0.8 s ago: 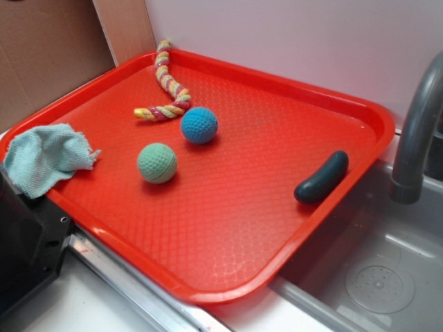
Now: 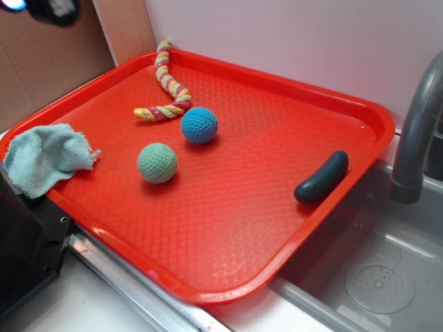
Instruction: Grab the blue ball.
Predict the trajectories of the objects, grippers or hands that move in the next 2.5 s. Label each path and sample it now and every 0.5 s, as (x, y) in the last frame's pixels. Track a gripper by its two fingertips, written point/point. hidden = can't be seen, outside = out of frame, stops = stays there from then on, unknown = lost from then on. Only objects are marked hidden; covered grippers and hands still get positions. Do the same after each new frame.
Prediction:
blue ball: (199, 125) (202, 126) (204, 127) (206, 128) (198, 113) (188, 95)
robot's right gripper: (25, 11)/(67, 21) (100, 59)/(144, 62) (153, 88)/(196, 95) (183, 116)/(224, 131) (201, 127)/(230, 139) (191, 115)/(214, 124)

